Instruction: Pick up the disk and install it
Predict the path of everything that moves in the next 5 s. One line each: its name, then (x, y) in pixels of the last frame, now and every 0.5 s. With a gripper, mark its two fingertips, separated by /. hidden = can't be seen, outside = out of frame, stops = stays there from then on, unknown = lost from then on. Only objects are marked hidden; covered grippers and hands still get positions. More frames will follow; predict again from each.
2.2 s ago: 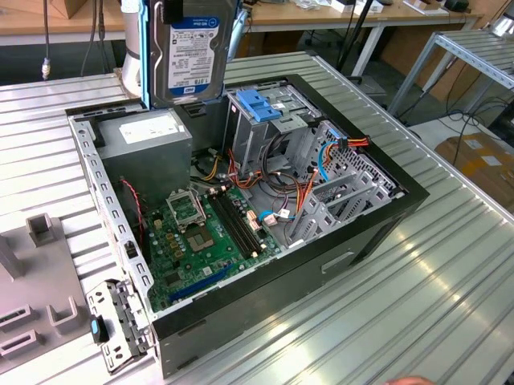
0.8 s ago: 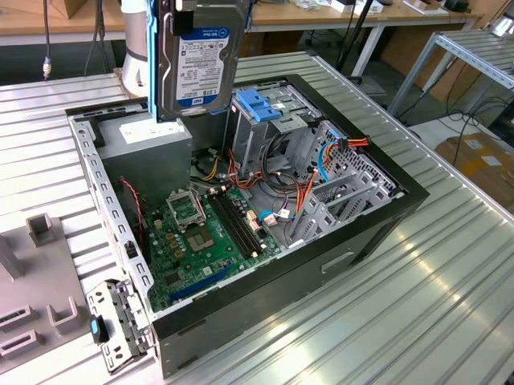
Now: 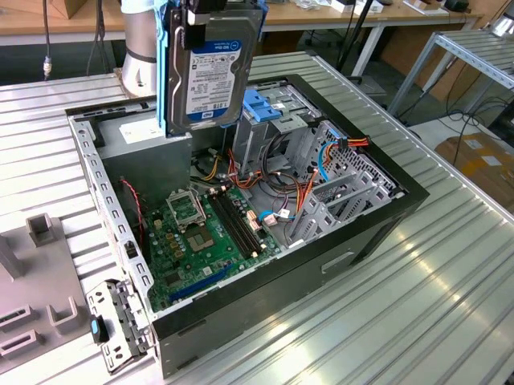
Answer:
hard disk in blue caddy: (210, 70) (220, 78) (229, 85) (234, 89) (239, 91) (239, 91) (246, 91) (255, 90) (268, 90) (279, 90) (294, 104)
gripper: (183, 35)/(194, 49) (190, 43)/(203, 57) (204, 53)/(217, 67) (212, 59)/(225, 73) (212, 59)/(225, 73) (212, 59)/(226, 73) (215, 59)/(229, 73) (230, 60)/(244, 74) (248, 59)/(262, 73) (260, 61)/(274, 74) (277, 79)/(293, 93)

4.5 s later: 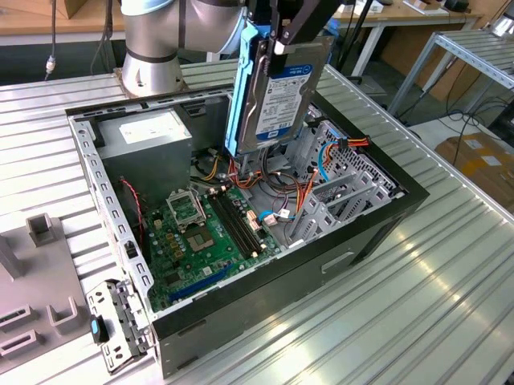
hard disk in blue caddy: (279, 90) (294, 104) (307, 113) (319, 115) (330, 118) (338, 124) (346, 130) (353, 136) (360, 138) (363, 140) (362, 142)
gripper: (260, 61)/(274, 74) (277, 79)/(293, 93) (290, 84)/(306, 98) (305, 84)/(320, 98) (317, 87)/(333, 101) (326, 97)/(342, 111) (336, 105)/(352, 119) (348, 109)/(364, 122) (355, 111)/(371, 124) (359, 113)/(374, 126) (359, 116)/(375, 129)

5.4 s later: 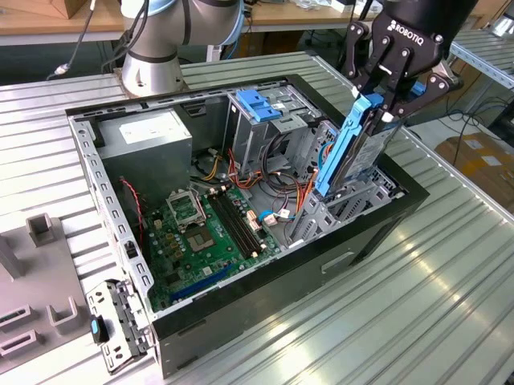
hard disk in blue caddy: (361, 144) (360, 146) (359, 147) (357, 152) (354, 158) (352, 163) (350, 168) (347, 173) (344, 178) (341, 184) (338, 188)
gripper: (358, 117)/(374, 130) (357, 118)/(373, 131) (356, 120)/(372, 133) (355, 129)/(370, 143) (354, 133)/(369, 146) (352, 137)/(367, 150) (350, 142)/(364, 155) (348, 148)/(362, 161) (345, 154)/(359, 167) (341, 161)/(355, 174) (338, 167)/(351, 180)

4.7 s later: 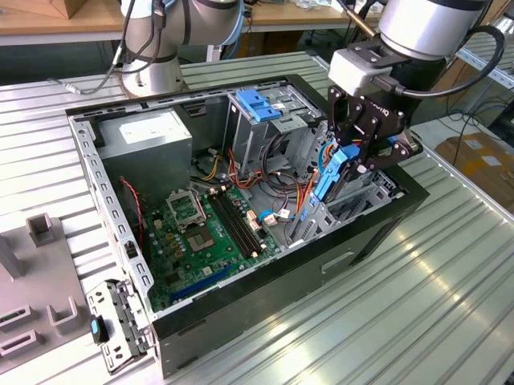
hard disk in blue caddy: (340, 186) (337, 190) (333, 199) (326, 213) stops
gripper: (340, 164)/(353, 177) (338, 168)/(351, 181) (338, 169)/(351, 181) (336, 167)/(352, 183) (338, 169)/(351, 182) (343, 175)/(345, 176) (344, 175)/(344, 175) (344, 175)/(344, 176) (344, 175)/(344, 176) (345, 175)/(345, 175) (349, 173)/(350, 173)

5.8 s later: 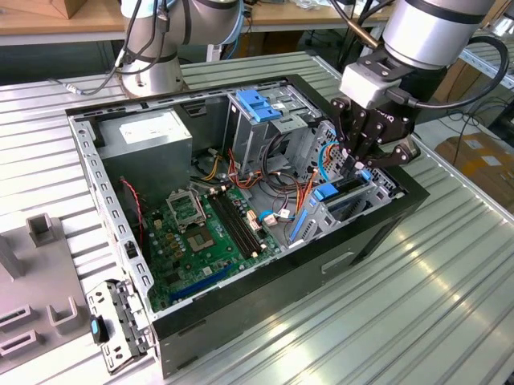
gripper: (350, 173)/(350, 173) (350, 172)/(350, 173) (350, 172)/(350, 172) (350, 172)/(350, 172) (350, 172)/(350, 172) (351, 171)/(351, 171) (354, 168)/(355, 168) (361, 165)/(361, 165) stops

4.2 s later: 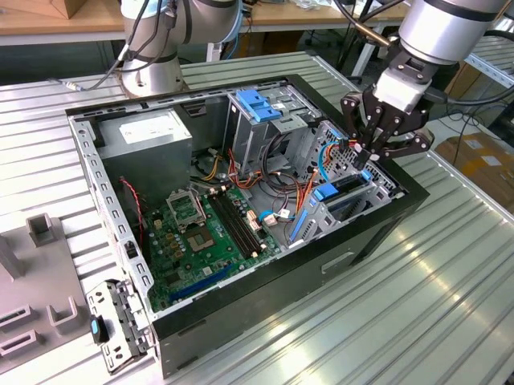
gripper: (362, 164)/(362, 164) (362, 164)/(362, 164) (362, 164)/(362, 164) (362, 164)/(362, 164) (362, 164)/(362, 164) (362, 163)/(362, 164) (363, 162)/(364, 162) (366, 159)/(366, 159) (370, 156)/(370, 156) (373, 151)/(373, 151) (370, 143)/(370, 143)

